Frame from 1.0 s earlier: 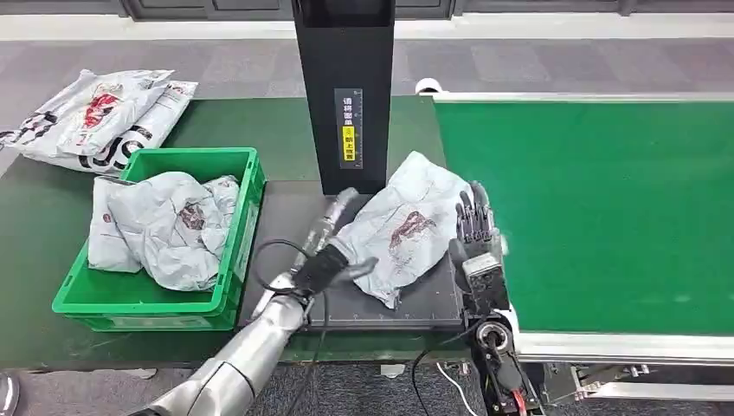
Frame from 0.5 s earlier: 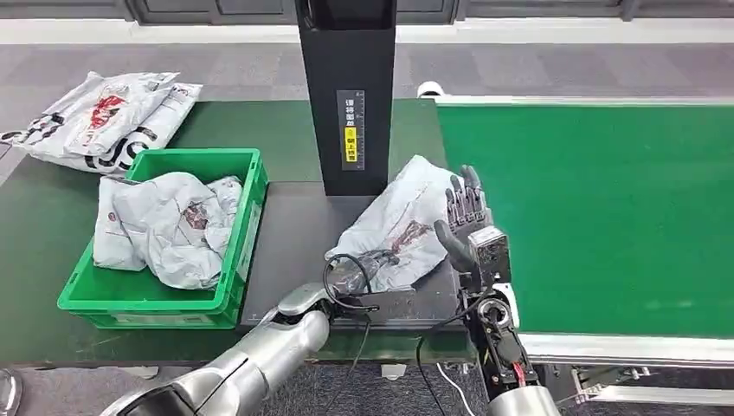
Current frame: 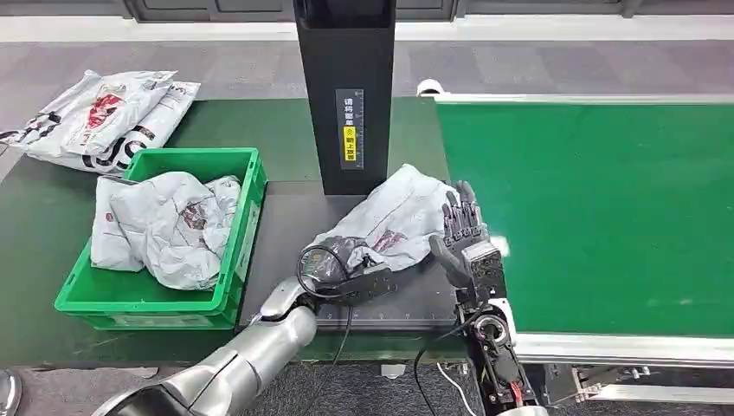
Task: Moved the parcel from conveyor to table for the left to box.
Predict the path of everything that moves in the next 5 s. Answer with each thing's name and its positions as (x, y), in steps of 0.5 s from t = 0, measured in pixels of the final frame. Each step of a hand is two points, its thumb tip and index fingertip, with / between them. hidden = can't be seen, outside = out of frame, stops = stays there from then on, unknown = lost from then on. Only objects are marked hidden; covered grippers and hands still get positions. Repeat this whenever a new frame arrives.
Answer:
white plastic mailer parcel: (391, 224) (345, 140) (229, 128) (197, 185) (196, 187) (195, 188) (195, 190) (194, 191) (188, 193) stops
left robot hand: (384, 265)/(364, 241) (312, 134)/(283, 108) (163, 107)/(133, 95) (179, 198)/(153, 186) (182, 201)/(156, 189) (185, 192)/(155, 175) (189, 179)/(152, 158) (193, 165)/(149, 140) (300, 157)/(268, 124) (352, 183)/(318, 146) (372, 210)/(328, 159)
right robot hand: (434, 238)/(464, 183) (436, 239)/(470, 184) (479, 246)/(525, 197) (486, 272)/(529, 218) (483, 274)/(525, 220) (477, 261)/(514, 209) (470, 244)/(502, 194) (462, 226)/(490, 179) (444, 200)/(478, 154) (437, 197)/(471, 155) (411, 210)/(471, 168)

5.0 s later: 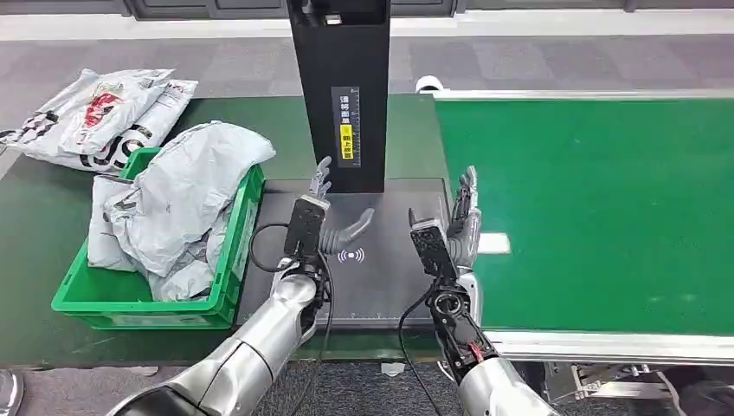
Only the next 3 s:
left robot hand: (372, 210)/(328, 159) (380, 226)/(338, 171) (388, 242)/(348, 183) (397, 259)/(358, 195) (398, 258)/(359, 193) stops
right robot hand: (411, 210)/(471, 168) (409, 227)/(471, 181) (407, 244)/(470, 195) (405, 261)/(469, 208) (410, 260)/(476, 208) (415, 259)/(482, 208) (420, 259)/(489, 208)

